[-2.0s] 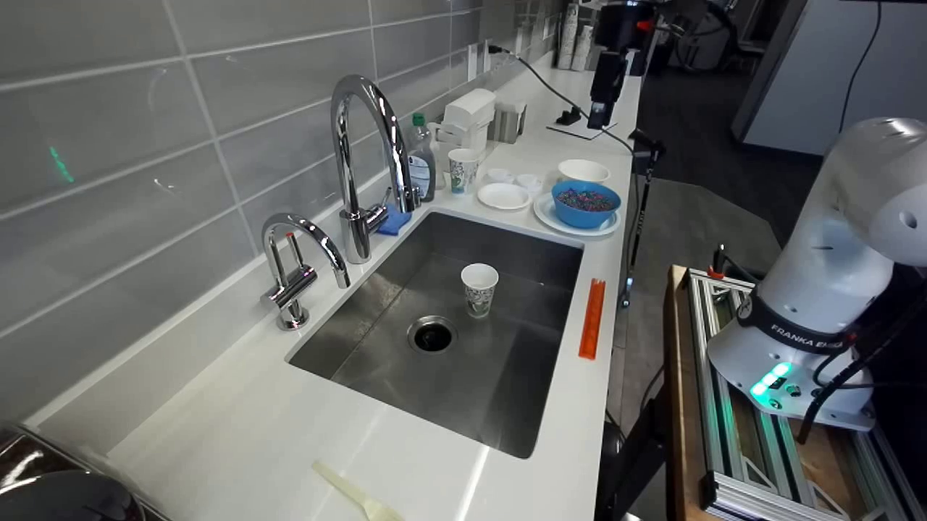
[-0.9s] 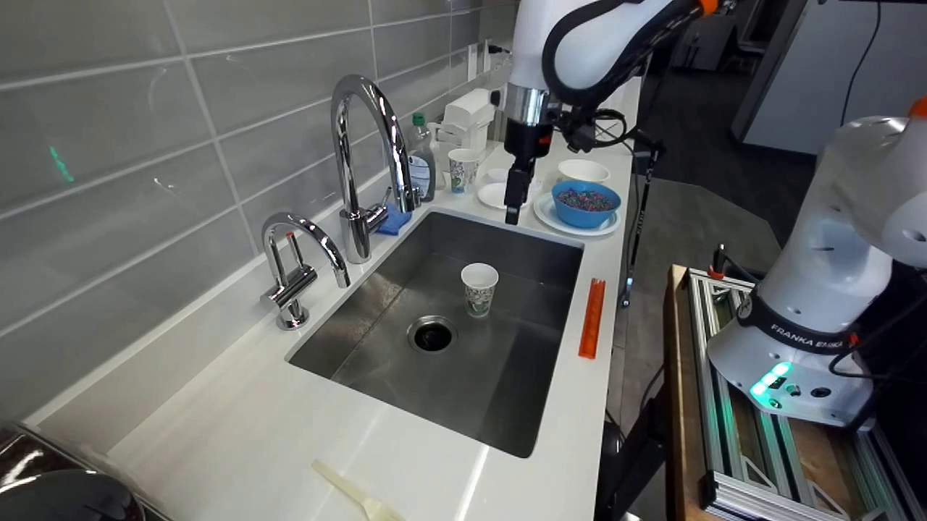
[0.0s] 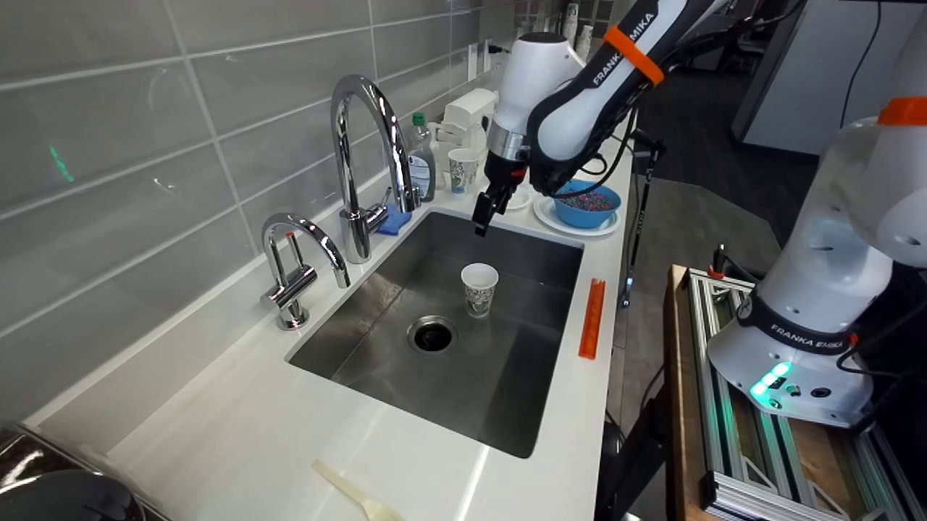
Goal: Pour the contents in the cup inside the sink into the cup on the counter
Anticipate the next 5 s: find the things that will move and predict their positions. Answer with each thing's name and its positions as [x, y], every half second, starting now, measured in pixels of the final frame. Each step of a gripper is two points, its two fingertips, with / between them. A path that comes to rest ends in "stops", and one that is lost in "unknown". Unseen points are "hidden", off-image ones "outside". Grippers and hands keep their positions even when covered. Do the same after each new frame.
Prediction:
patterned white paper cup: [479, 289] [479, 289] [479, 289] [479, 289] [479, 289] [479, 289] [479, 289] [479, 289] [477, 287] [476, 281] [479, 266]
gripper: [498, 213]/[480, 234] [499, 219]/[481, 239] [498, 220]/[480, 240] [500, 234]/[486, 257] [498, 243]/[486, 266] [494, 250]/[484, 274] [489, 253]/[480, 275] [484, 260]/[479, 272] [480, 266]/[479, 268] [479, 266]/[479, 267] [483, 248]/[483, 248]

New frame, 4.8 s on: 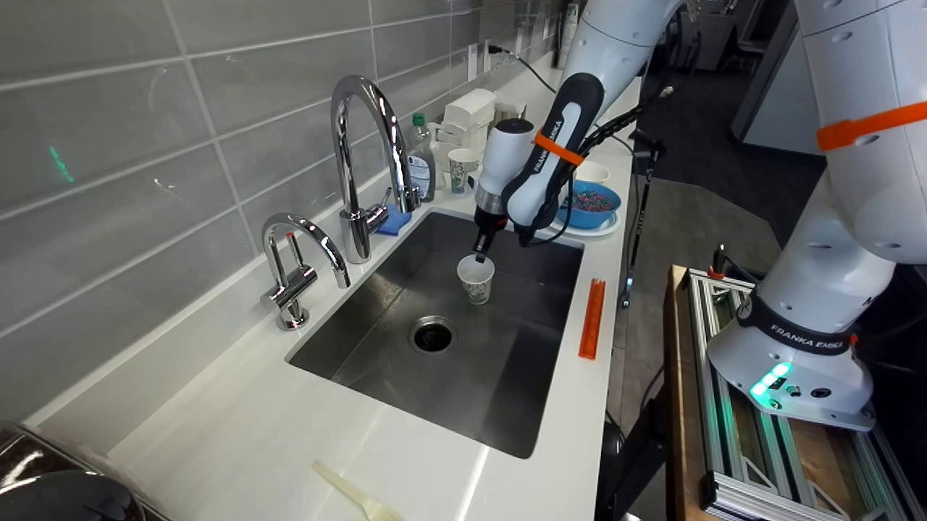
patterned white paper cup: [475, 278] [485, 248] [497, 216] [512, 174] [515, 144] [514, 143] [504, 132] [495, 123] [498, 118] stops
gripper: [480, 259]/[480, 260] [489, 230]/[488, 231] [502, 197]/[501, 198] [521, 151]/[520, 152] [526, 125]/[525, 126] [526, 124]/[525, 125] [520, 115]/[519, 115] [510, 108]/[509, 108] stops

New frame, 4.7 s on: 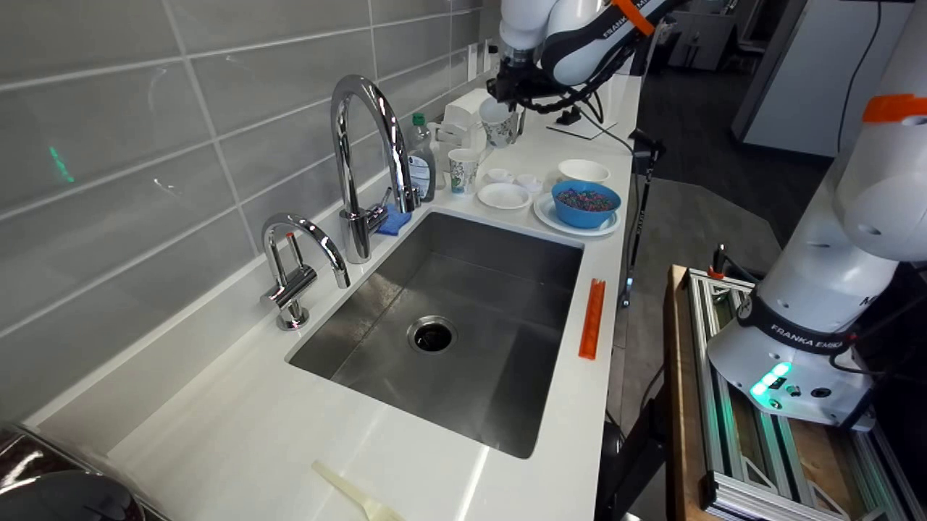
patterned white paper cup: [498, 120] [502, 119] [501, 121] [499, 122] [497, 124] [493, 127] [488, 130] [485, 135] [482, 139] stops

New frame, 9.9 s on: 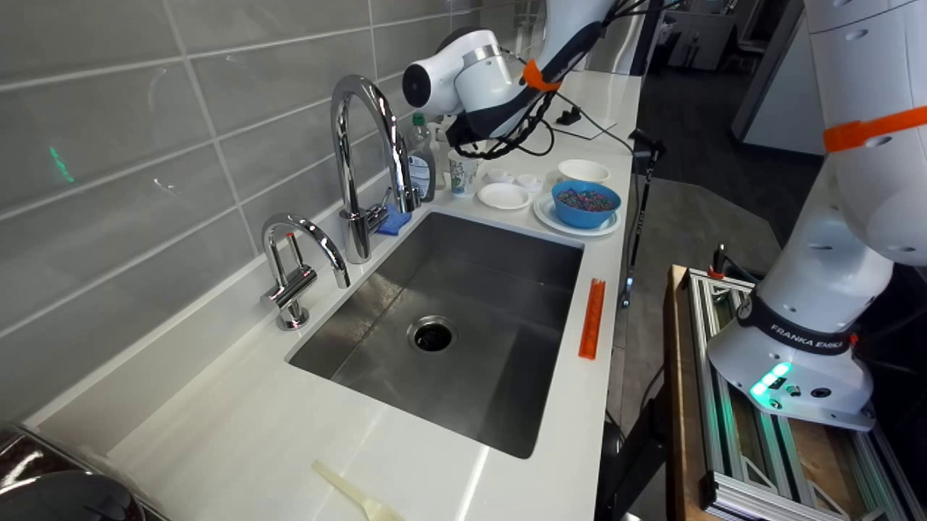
patterned white paper cup: [479, 142] [478, 138] [478, 130] [492, 125] [502, 129] [511, 137] [513, 146] [512, 156] [507, 168] stops
gripper: [498, 96]/[496, 96] [499, 100]/[498, 100] [499, 104]/[498, 104] [503, 104]/[502, 105] [514, 115]/[513, 115] [528, 125]/[527, 125] [534, 138]/[533, 137] [531, 146]/[529, 145] [525, 158]/[523, 158] [523, 165]/[522, 164] [524, 166]/[521, 165]

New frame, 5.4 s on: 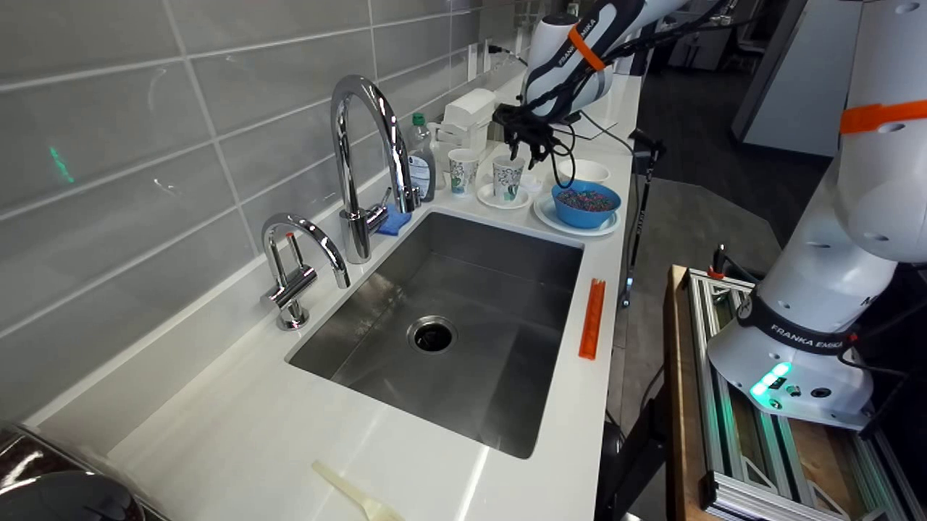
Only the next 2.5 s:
gripper: [530, 167]/[514, 159] [538, 159]/[510, 143] [544, 138]/[514, 125] [549, 131]/[516, 125] [551, 126]/[520, 129] [550, 124]/[522, 131]

